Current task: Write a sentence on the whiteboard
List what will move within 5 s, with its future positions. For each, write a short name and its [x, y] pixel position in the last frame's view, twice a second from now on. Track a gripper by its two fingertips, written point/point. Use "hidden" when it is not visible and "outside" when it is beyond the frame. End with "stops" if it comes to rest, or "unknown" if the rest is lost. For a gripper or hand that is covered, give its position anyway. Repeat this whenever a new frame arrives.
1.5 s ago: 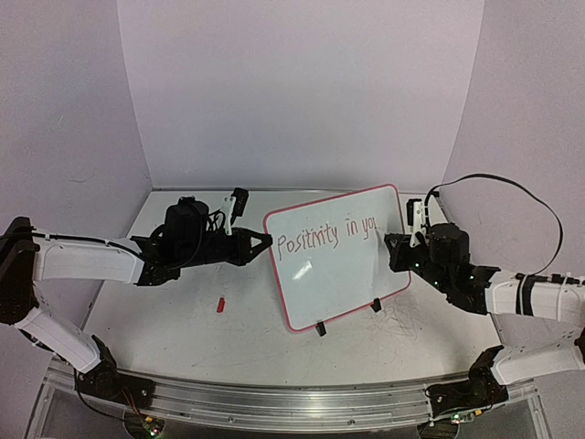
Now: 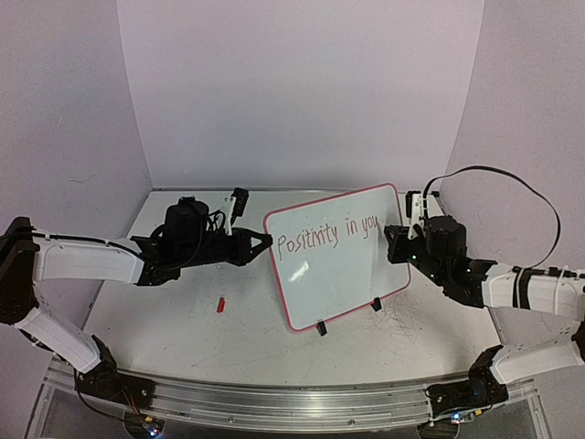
white marker with red tip: [388, 230] [389, 227] [390, 225] [390, 223] [389, 225] [392, 233] [392, 235] [389, 230] [390, 226] [390, 222] [413, 210]
robot's right gripper: [387, 229]/[389, 229] [389, 235]/[392, 235] [392, 230]/[394, 230] [389, 222]/[392, 222] [388, 223]/[391, 223] [391, 233]/[394, 233] [391, 235]/[394, 235] [389, 229]/[392, 229] [390, 224]/[392, 224] [390, 222]/[392, 222] [413, 212]/[416, 212]

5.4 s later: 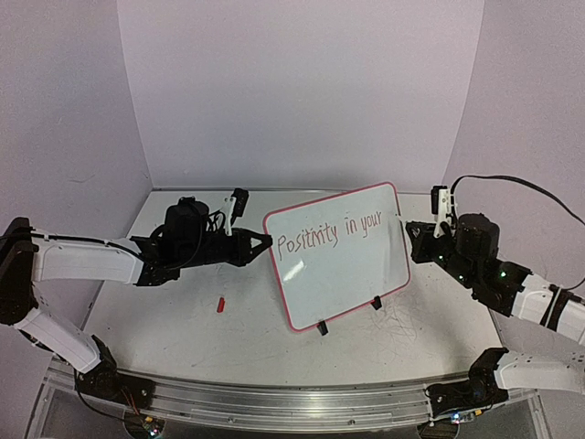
white marker with red tip: [409, 225] [412, 227] [404, 233] [363, 257] [324, 280] [313, 284] [314, 279] [312, 282] [310, 286] stops
robot's right gripper: [409, 225]/[411, 225] [411, 230]/[414, 230] [406, 234]/[408, 233] [361, 252]/[363, 251] [316, 293]/[318, 291] [313, 282]/[316, 280] [313, 282]/[316, 280] [312, 283]/[315, 282] [309, 289]/[311, 287] stops

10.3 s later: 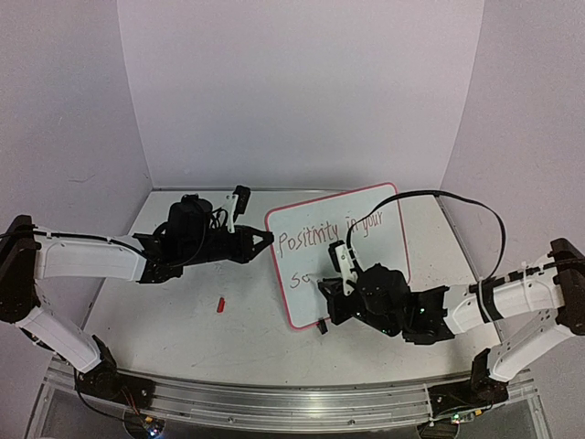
white marker with red tip: [321, 284] [320, 278] [327, 267] [329, 277] [328, 280] [326, 277] [326, 279] [326, 281] [327, 284] [328, 284] [330, 278]
robot's right gripper: [321, 284]/[323, 283] [319, 283]/[322, 282] [326, 268]/[328, 267] [328, 281]/[331, 280] [326, 282]/[329, 280] [326, 279]/[328, 278] [325, 281]/[328, 280] [326, 284]/[328, 283] [327, 287]/[329, 286] [328, 286]/[331, 285] [330, 280]/[332, 279]

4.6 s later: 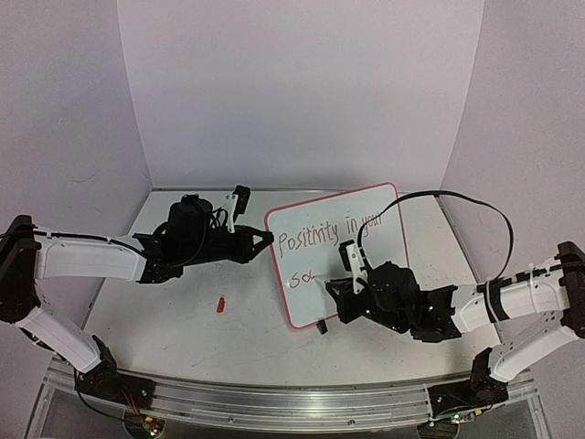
white marker with red tip: [328, 284] [330, 277] [329, 276] [331, 283] [331, 277] [332, 271] [332, 266] [332, 269] [333, 277] [334, 279] [337, 281]
robot's right gripper: [329, 285]/[331, 284] [329, 279]/[332, 278] [329, 279]/[332, 278] [331, 284]/[333, 283] [335, 282]/[338, 281] [333, 273]/[335, 273] [331, 268]/[334, 267] [332, 272]/[334, 271] [333, 279]/[335, 278] [335, 286]/[337, 285] [338, 280]/[341, 279]

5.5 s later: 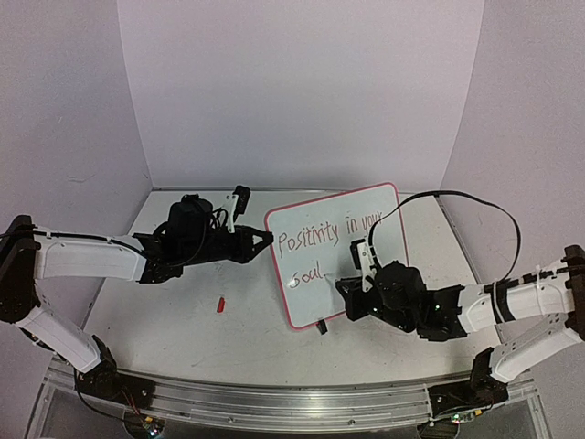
white marker with red tip: [339, 283] [367, 254] [396, 225] [406, 219] [403, 226] [402, 228] [401, 225] [387, 226] [343, 259] [311, 280] [307, 282]
red marker cap: [220, 305] [220, 305] [220, 305] [220, 305] hidden hidden hidden [219, 227] [254, 252] [266, 291] [267, 294]
robot's left gripper: [269, 238]/[271, 239] [269, 238]/[271, 238] [240, 213]/[267, 215] [204, 256]/[231, 253] [205, 308]/[224, 310] [215, 307]/[222, 308] [214, 299]/[217, 300] [202, 217]/[205, 218] [266, 273]/[268, 276] [261, 292]/[261, 296] [260, 294]/[261, 298]
robot's right gripper: [338, 284]/[340, 284] [353, 268]/[356, 268] [397, 223]/[400, 223] [407, 221]/[409, 221] [400, 229]/[402, 229] [401, 230]/[404, 229] [402, 228]/[405, 227] [385, 228]/[387, 228] [339, 270]/[340, 269] [311, 280]/[311, 279] [304, 285]/[305, 284]

